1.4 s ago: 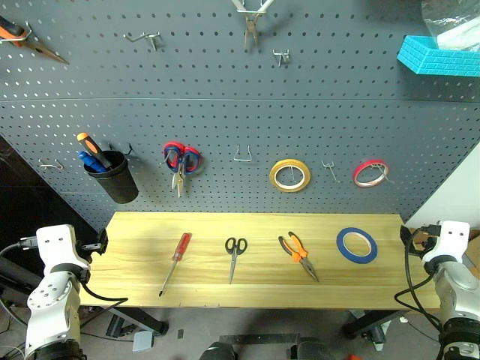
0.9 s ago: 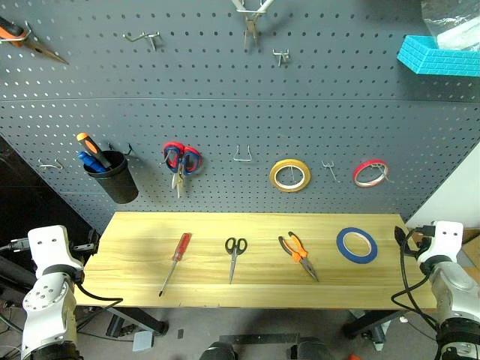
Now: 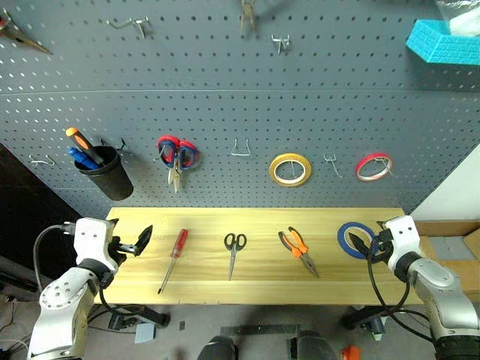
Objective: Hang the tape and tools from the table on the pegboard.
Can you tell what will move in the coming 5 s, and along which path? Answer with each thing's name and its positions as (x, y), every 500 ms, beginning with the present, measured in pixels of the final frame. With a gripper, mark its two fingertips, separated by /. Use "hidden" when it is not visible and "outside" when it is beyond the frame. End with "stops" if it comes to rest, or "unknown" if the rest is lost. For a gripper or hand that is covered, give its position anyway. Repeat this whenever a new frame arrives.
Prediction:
blue tape roll: (357, 240) (356, 227) (355, 214) (355, 206) (356, 207) (363, 209) (373, 156) (371, 147) (350, 142) (337, 138) (329, 139)
orange-handled pliers: (299, 250) (296, 240) (294, 229) (293, 222) stops
small black scissors: (234, 251) (229, 242) (224, 233) (221, 227) stops
red-handled screwdriver: (173, 259) (165, 252) (157, 244) (151, 240) stops
left gripper: (118, 218)/(152, 225) (157, 214)/(182, 231) (196, 210)/(212, 237) (221, 206)/(232, 238) (223, 209)/(234, 242) (222, 214)/(233, 248) (224, 209)/(235, 243) (219, 205)/(232, 239) (216, 203)/(230, 236) (212, 203)/(227, 236) (200, 207)/(216, 238)
right gripper: (349, 232)/(377, 221) (346, 228)/(373, 217) (343, 223)/(370, 213) (338, 215)/(361, 207) (346, 217)/(359, 212) (347, 219)/(357, 214) (342, 177)/(353, 170) (336, 169)/(348, 161) (319, 168)/(330, 159) (315, 175)/(334, 161) (307, 199)/(341, 175)

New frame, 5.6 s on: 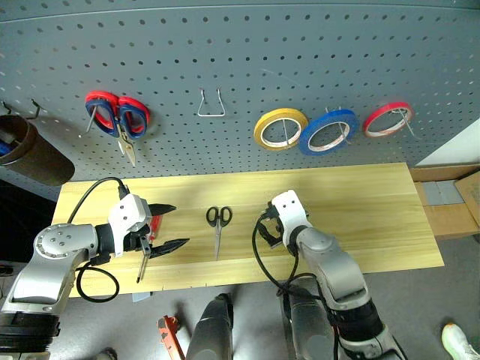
orange-handled pliers: hidden (288, 220) (287, 220) (282, 216) (277, 209) (252, 155) (226, 101) (200, 55) (182, 36) (200, 70) (200, 94)
left gripper: (177, 208)/(190, 238) (175, 211)/(189, 241) (176, 210)/(189, 241) (175, 208)/(191, 237) (174, 207)/(193, 234) (166, 203)/(187, 228) (158, 198)/(181, 222) (154, 193)/(178, 216) (157, 188)/(181, 211) (161, 169)/(187, 193) (164, 167)/(190, 192)
right gripper: (269, 220)/(301, 211) (275, 218)/(306, 210) (283, 223)/(299, 219) (282, 219)/(294, 215) (278, 214)/(289, 209) (251, 167)/(265, 161) (225, 120)/(241, 113) (198, 80)/(217, 73) (182, 63)/(202, 56) (195, 92)/(219, 81) (180, 93)/(226, 61)

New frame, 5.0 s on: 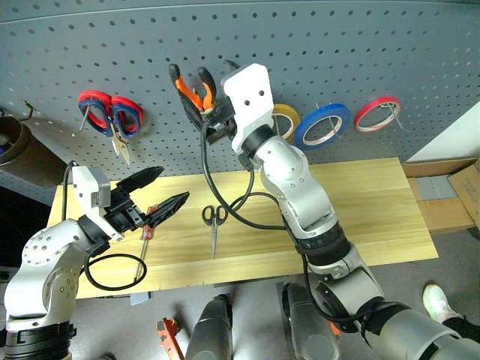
blue tape roll: (322, 127) (326, 127) (329, 128) (334, 128) (336, 130) (337, 130) (339, 130) (337, 130) (340, 130) (343, 131) (345, 132)
orange-handled pliers: (200, 94) (204, 92) (207, 92) (211, 91) (217, 90) (217, 90) (219, 90) (218, 90) (221, 89) (225, 89) (229, 89)
small black scissors: (215, 225) (216, 225) (218, 224) (220, 223) (222, 223) (222, 223) (223, 223) (222, 223) (223, 222) stops
red-handled screwdriver: (145, 241) (147, 240) (149, 238) (151, 236) (154, 234) (154, 234) (155, 234) (154, 234) (155, 233) (157, 232) (160, 230)
left gripper: (164, 167)/(190, 192) (168, 191)/(198, 210) (174, 219)/(209, 232) (182, 236)/(223, 244) (187, 232)/(222, 237) (192, 227)/(223, 231) (182, 224)/(209, 228) (176, 225)/(203, 229) (179, 218)/(214, 222) (191, 215)/(223, 219) (197, 219)/(223, 222)
right gripper: (180, 93)/(226, 61) (216, 142)/(248, 111) (253, 202)/(272, 166) (281, 254)/(288, 213) (275, 257)/(283, 216) (273, 256)/(280, 214) (275, 250)/(282, 210) (275, 245)/(283, 206) (283, 244)/(291, 206) stops

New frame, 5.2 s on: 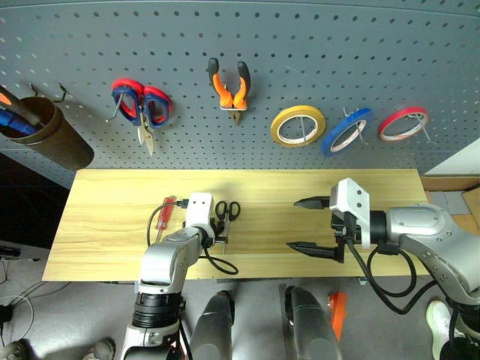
orange-handled pliers: (231, 89) (224, 90) (224, 89) (222, 89) (222, 88) (224, 88) (222, 88) (218, 88) (218, 87) (221, 87) (225, 91)
small black scissors: (227, 221) (224, 221) (224, 221) (223, 220) (223, 220) (224, 220) (219, 219) (210, 219) (194, 211) (177, 189) (161, 171)
red-handled screwdriver: (161, 229) (157, 232) (156, 232) (155, 233) (155, 233) (156, 232) (155, 232) (153, 234) (152, 235) hidden (157, 234)
left gripper: (199, 220)/(223, 223) (191, 221)/(214, 223) (187, 212)/(211, 214) (200, 213)/(223, 216) (209, 224)/(230, 227) (212, 224)/(229, 226) (212, 221)/(222, 222) (206, 219)/(212, 221) (190, 211)/(195, 212) (173, 189)/(178, 190) (157, 170)/(162, 172)
right gripper: (286, 243)/(293, 204) (286, 243)/(293, 204) (289, 240)/(296, 201) (292, 236)/(299, 197) (290, 238)/(297, 198) (286, 245)/(292, 202) (285, 243)/(291, 201) (285, 235)/(293, 195) (287, 227)/(296, 187) (289, 213)/(300, 173) (290, 201)/(301, 161)

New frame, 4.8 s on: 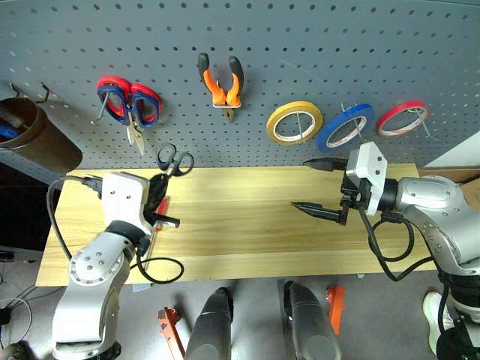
blue tape roll: (345, 128) (341, 137) (337, 146) (333, 154) (333, 154) (333, 154) (330, 153) (330, 153) (330, 152) (329, 145) (324, 139)
orange-handled pliers: (223, 86) (228, 97) (233, 109) (237, 119) (237, 119) (235, 119) (232, 119) (232, 119) (233, 119) (222, 111) (213, 107)
small black scissors: (167, 175) (153, 164) (138, 152) (135, 142) (151, 155) (148, 158) (147, 159) (149, 145) (150, 148) (136, 144) (125, 145)
red-handled screwdriver: (155, 232) (159, 237) (163, 242) (167, 245) (166, 245) (165, 246) (164, 247) (163, 247) (163, 247) (158, 246) (157, 248)
left gripper: (163, 174)/(168, 175) (148, 164)/(154, 166) (133, 155)/(139, 157) (130, 146)/(137, 148) (146, 157)/(152, 158) (142, 160)/(149, 162) (134, 160)/(149, 160) (114, 178)/(155, 178) (123, 215)/(164, 218) (140, 221)/(175, 224) (144, 226)/(169, 228)
right gripper: (290, 202)/(301, 164) (290, 198)/(300, 158) (290, 193)/(299, 152) (288, 191)/(295, 150) (288, 192)/(295, 151) (287, 194)/(294, 153) (284, 196)/(292, 154) (278, 185)/(289, 143) (272, 205)/(284, 166) (261, 219)/(271, 180) (257, 223)/(267, 183)

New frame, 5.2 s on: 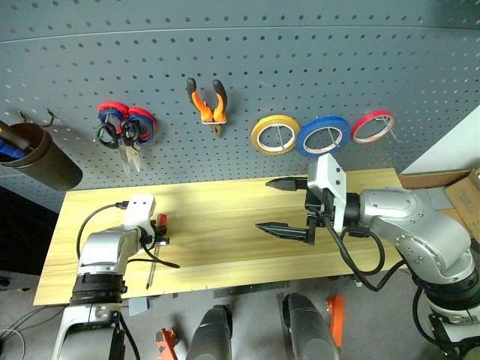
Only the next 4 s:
blue tape roll: (323, 137) (332, 138) (341, 141) (344, 145) (341, 148) (336, 149) (331, 151) stops
orange-handled pliers: (210, 106) (220, 104) (231, 104) (236, 108) (237, 111) (236, 113) (235, 115) (235, 119) (233, 120)
small black scissors: (121, 145) (130, 140) (140, 137) (146, 137) (148, 138) (148, 137) (148, 136) (151, 144) (151, 148)
red-handled screwdriver: (156, 249) (115, 223) (61, 165) (26, 104) (39, 100) (58, 113) (77, 126) (83, 131) (83, 133)
left gripper: (145, 228)/(166, 229) (112, 207)/(123, 207) (58, 150)/(69, 150) (11, 69)/(19, 67) (0, 32)/(8, 28) (0, 33)/(20, 31) (0, 34)/(31, 33) (83, 126)/(137, 133) (121, 200)/(167, 202)
right gripper: (255, 224)/(265, 184) (257, 218)/(263, 173) (259, 210)/(262, 162) (261, 202)/(261, 154) (263, 200)/(264, 153) (266, 198)/(269, 152) (269, 196)/(273, 151) (287, 205)/(299, 168) (296, 210)/(315, 180)

